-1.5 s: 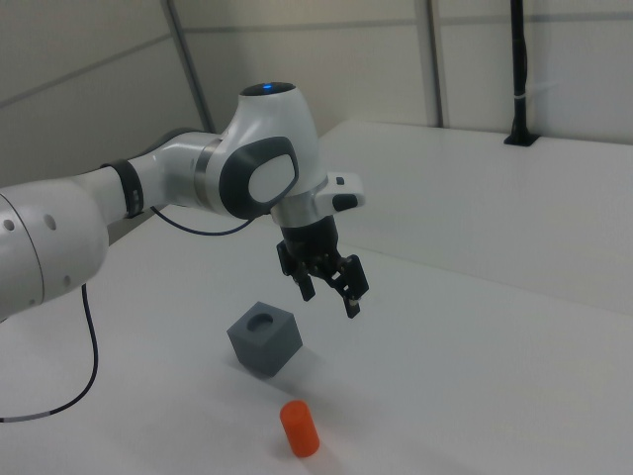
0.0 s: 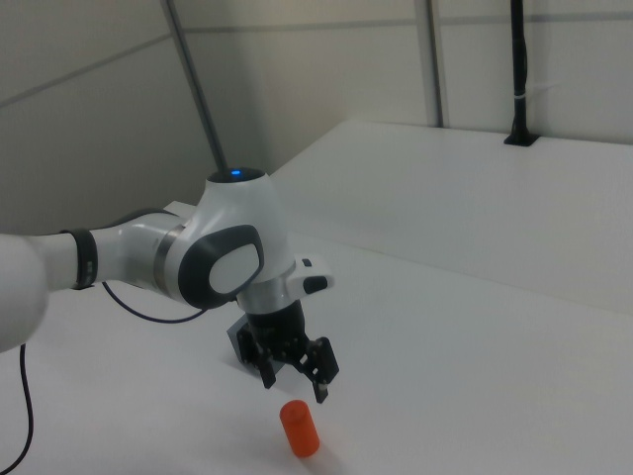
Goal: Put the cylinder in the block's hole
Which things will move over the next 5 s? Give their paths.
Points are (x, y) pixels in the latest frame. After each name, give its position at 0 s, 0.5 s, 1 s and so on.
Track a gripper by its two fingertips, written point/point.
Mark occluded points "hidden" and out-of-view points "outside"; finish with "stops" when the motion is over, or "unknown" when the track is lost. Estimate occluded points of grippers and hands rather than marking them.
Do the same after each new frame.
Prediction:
orange cylinder: (300, 428) (300, 428) (304, 404) (299, 358) (274, 305) (259, 308) (255, 308) (251, 308) (255, 309) stops
gripper: (321, 398)/(273, 385) (322, 428)/(275, 416) (312, 423)/(286, 417) (308, 345)/(284, 339) (277, 298)/(257, 291) (261, 307)/(242, 300) (250, 304)/(231, 297) (253, 306)/(234, 299) (261, 312)/(241, 303) (280, 283)/(244, 269) (328, 286)/(286, 275)

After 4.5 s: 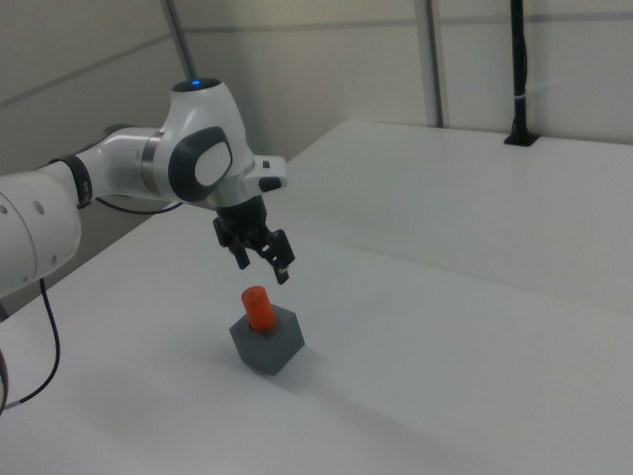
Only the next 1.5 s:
gripper: (282, 282)/(247, 268) (330, 287)/(288, 276) (346, 295)/(304, 282) (353, 298)/(311, 284)

